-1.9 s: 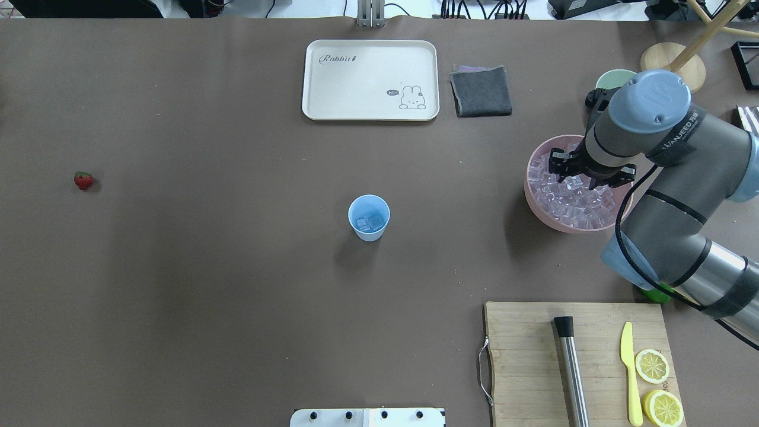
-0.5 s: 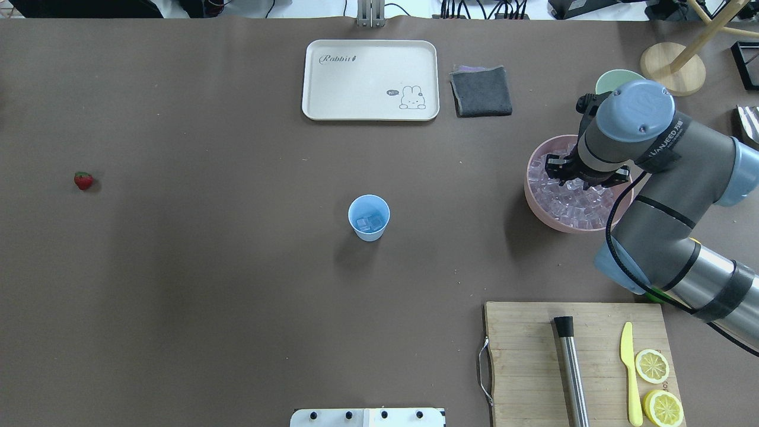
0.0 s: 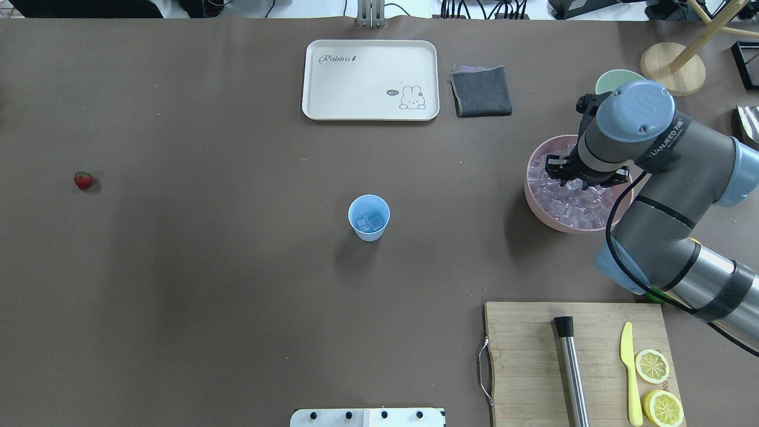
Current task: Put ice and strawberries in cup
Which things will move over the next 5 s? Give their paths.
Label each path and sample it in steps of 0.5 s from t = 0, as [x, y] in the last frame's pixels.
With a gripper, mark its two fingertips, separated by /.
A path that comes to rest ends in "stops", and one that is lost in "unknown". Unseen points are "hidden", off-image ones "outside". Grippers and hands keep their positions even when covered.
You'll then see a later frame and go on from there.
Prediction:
clear ice cube: [563, 181] [564, 172] [551, 155] [529, 140] [490, 150] [408, 189] [383, 205] [374, 216] stops
right gripper: [561, 177]/[562, 185] [562, 166]/[563, 175] [548, 149]/[550, 158] [524, 134]/[527, 144] [485, 144]/[487, 154] [404, 183]/[404, 193] [380, 199]/[380, 209] [370, 210]/[370, 219] [362, 213]/[362, 223] [362, 197]/[362, 209] [364, 179]/[364, 191]

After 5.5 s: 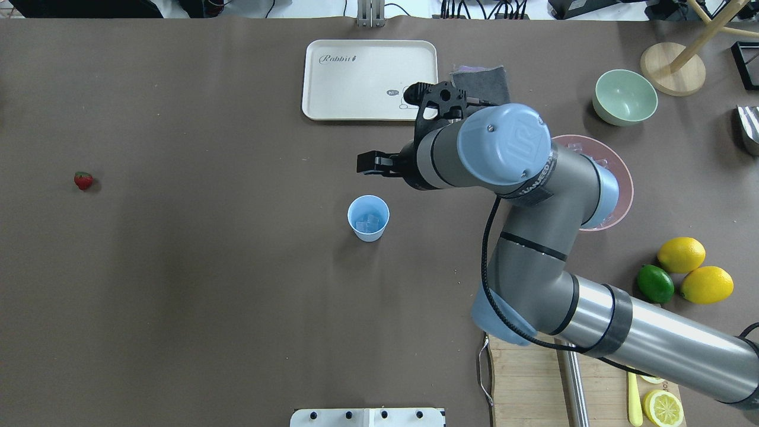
red strawberry: [84, 180] [84, 180] [84, 180] [84, 180] [84, 180] [84, 180] [84, 180] [84, 178] [84, 175] [85, 156] [129, 142]
left gripper: outside outside [25, 72]/[22, 82] [47, 121]/[45, 129] [87, 151]/[86, 160] [92, 167]/[89, 178] [90, 173]/[88, 183] [89, 172]/[87, 181] [89, 168]/[87, 177] [90, 149]/[88, 159] [135, 133]/[132, 143]
right gripper: [366, 161]/[366, 174] [415, 127]/[417, 140] [465, 93]/[469, 107] [513, 80]/[515, 95] [525, 84]/[528, 100] [528, 86]/[530, 102] [529, 87]/[530, 102] [529, 87]/[530, 102] [528, 87]/[529, 101] [529, 85]/[530, 99] [550, 81]/[551, 95]

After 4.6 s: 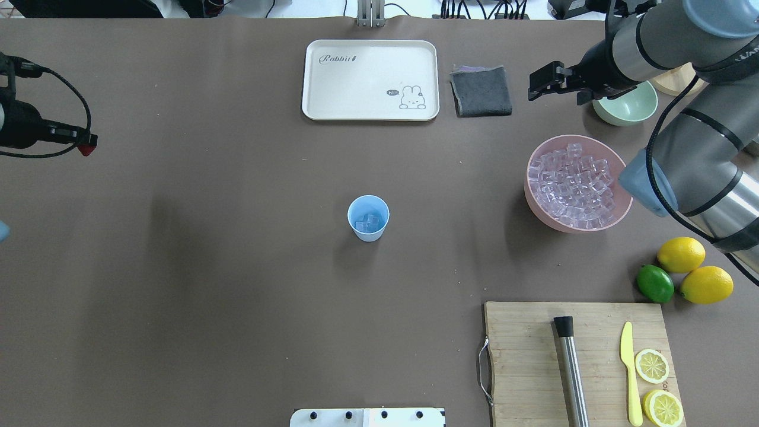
red strawberry: [85, 147] [147, 139] [218, 152] [281, 185] [336, 213] [353, 212] [365, 213] [365, 217] stops
left gripper: [91, 140]/[89, 149] [152, 130]/[150, 141] [223, 143]/[220, 153] [287, 175]/[285, 186] [343, 202]/[341, 214] [361, 202]/[358, 214] [373, 203]/[371, 216] [376, 194]/[374, 208] [373, 168]/[372, 180] [319, 137]/[316, 150] [218, 104]/[215, 117]
right gripper: [530, 84]/[531, 98] [558, 80]/[559, 94] [605, 82]/[606, 96] [615, 84]/[616, 98] [624, 85]/[625, 100] [625, 86]/[627, 101] [627, 88]/[629, 102] [633, 87]/[634, 100] [648, 85]/[649, 98] [698, 93]/[699, 105] [726, 97]/[727, 109]

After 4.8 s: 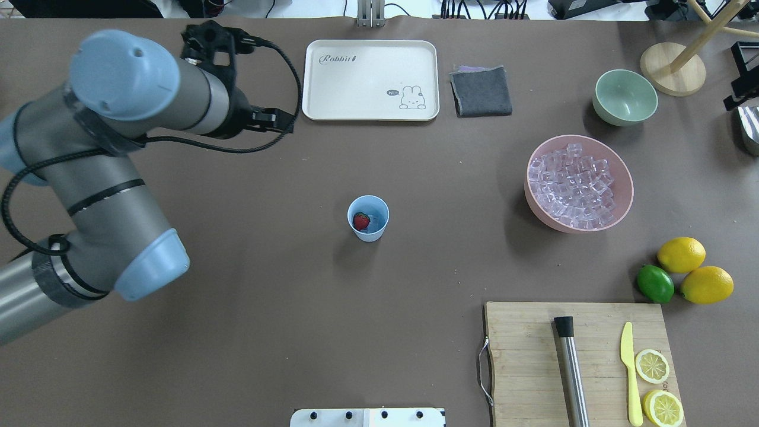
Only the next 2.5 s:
left gripper: [288, 120]/[285, 133] [126, 84]/[124, 96] outside outside outside outside

